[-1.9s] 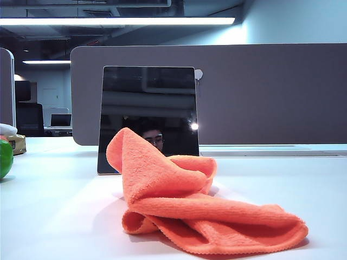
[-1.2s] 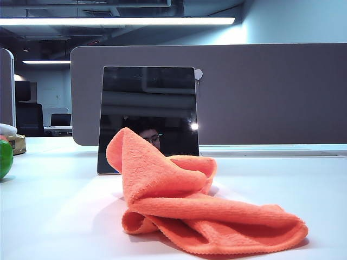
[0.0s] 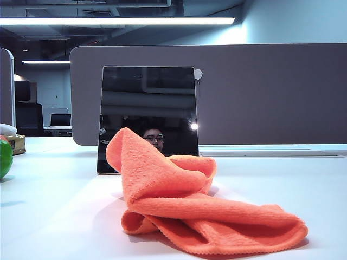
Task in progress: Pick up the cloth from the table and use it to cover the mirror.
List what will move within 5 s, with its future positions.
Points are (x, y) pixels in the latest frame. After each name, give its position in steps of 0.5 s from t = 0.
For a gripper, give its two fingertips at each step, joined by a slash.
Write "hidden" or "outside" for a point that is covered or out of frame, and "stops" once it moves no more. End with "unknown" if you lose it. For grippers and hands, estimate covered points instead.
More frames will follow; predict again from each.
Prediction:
orange cloth: (194, 200) (194, 200) (194, 200) (194, 200) (194, 200) (195, 200) (197, 201) (193, 200) (192, 201) (190, 186) (203, 136)
robot's left gripper: outside outside outside (22, 48)/(26, 34) (24, 52)/(29, 33) (25, 50)/(29, 30) (25, 51)/(29, 30) (25, 51)/(29, 31) (25, 51)/(29, 31) (23, 55)/(27, 34) (29, 44)/(33, 25)
robot's right gripper: outside outside (217, 90)/(224, 100) (202, 110)/(212, 122) (199, 137)/(212, 153) (177, 154)/(192, 170) (191, 174)/(209, 190) (179, 157)/(195, 177) (170, 145)/(177, 155) (161, 129)/(163, 132) outside

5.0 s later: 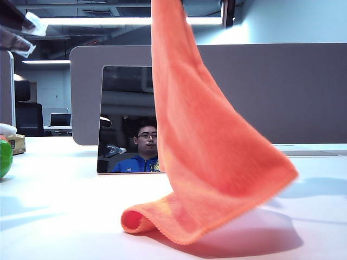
orange cloth: (204, 137) (170, 122) (194, 141) (179, 144) (177, 158) (182, 166) stops
robot's left gripper: (28, 45)/(32, 26) (59, 35)/(61, 12) (113, 64)/(114, 40) (126, 99)/(129, 76) (139, 120)/(143, 97) (130, 154)/(142, 135) (126, 165)/(136, 149) (138, 173)/(145, 156) (142, 175)/(151, 160) (140, 175)/(151, 160) (141, 189)/(153, 174)
robot's right gripper: outside outside outside outside (280, 55)/(282, 57) (281, 55)/(282, 58) (277, 54)/(278, 56) (276, 54)/(278, 56) (276, 54)/(278, 56) (275, 52)/(276, 54) (274, 52)/(276, 54)

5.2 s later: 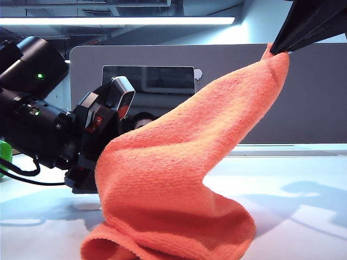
orange cloth: (183, 164) (185, 163) (196, 159) (198, 141) (170, 114) (143, 102) (141, 93) (143, 79) (144, 97) (142, 101) (141, 105)
robot's left gripper: (147, 188)/(158, 173) (154, 174)/(155, 173) (159, 128)/(160, 126) (144, 95)/(145, 94) (105, 61)/(107, 61) (84, 42)/(85, 41) (90, 19)/(91, 19) outside (88, 30)/(90, 30) (84, 40)/(85, 40) (92, 44)/(93, 44)
robot's right gripper: (274, 52)/(276, 54) (274, 52)/(276, 54) (268, 49)/(269, 51) (265, 47)/(267, 48) (248, 45)/(249, 46) (220, 44)/(221, 45) (209, 14)/(211, 16) outside (209, 25)/(211, 26) (206, 27)/(207, 28) (205, 39)/(206, 40)

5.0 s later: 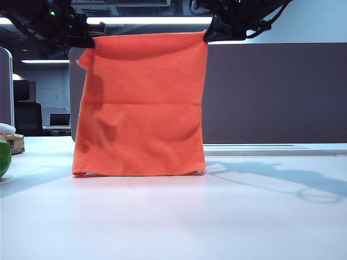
orange cloth: (142, 105) (140, 113) (139, 118) (142, 121) (143, 121) (140, 119) stops
robot's left gripper: (90, 44)/(92, 44) (93, 55)/(95, 55) (97, 65)/(98, 66) (97, 72)/(98, 72) (93, 78)/(96, 78) (92, 71)/(94, 72) (95, 73)/(96, 73) stops
robot's right gripper: (204, 38)/(206, 39) (201, 51)/(203, 51) (202, 60)/(203, 60) (205, 81)/(206, 81) (206, 90)/(210, 90) (208, 70)/(216, 71) (194, 49)/(207, 51) (188, 42)/(203, 45) (187, 53)/(200, 56) (185, 57)/(194, 59) (190, 61)/(192, 61)

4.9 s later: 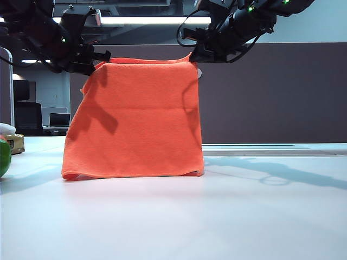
orange cloth: (138, 119) (142, 121) (151, 120) (152, 120) (152, 120) (151, 119) (153, 118) (154, 118) (150, 120) stops
robot's left gripper: (96, 73)/(97, 73) (97, 73)/(98, 73) (101, 83)/(103, 83) (101, 83)/(103, 83) (87, 81)/(103, 84) (78, 85)/(95, 89) (66, 90)/(82, 95) (66, 90)/(82, 95) (60, 82)/(70, 86) (61, 73)/(67, 75) (68, 63)/(75, 64)
robot's right gripper: (189, 60)/(191, 61) (195, 75)/(196, 75) (200, 89)/(202, 89) (201, 92)/(202, 92) (200, 97)/(208, 97) (201, 98)/(212, 98) (212, 93)/(226, 91) (212, 68)/(230, 66) (213, 59)/(231, 58) (214, 59)/(231, 58) (210, 89)/(226, 88)

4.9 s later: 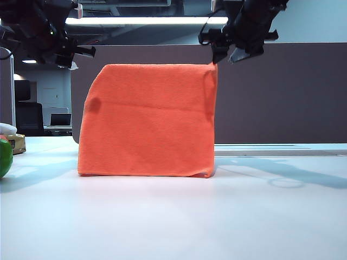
robot's left gripper: (66, 64)/(73, 65) (68, 63)/(75, 64) (69, 56)/(73, 57) (63, 32)/(64, 32) (53, 22)/(54, 22) (53, 17)/(54, 17) outside outside outside outside outside
robot's right gripper: (213, 63)/(230, 62) (212, 103)/(229, 101) (252, 113)/(268, 109) (268, 91)/(271, 91) (266, 46)/(268, 46) (268, 20)/(270, 20) outside outside outside outside outside

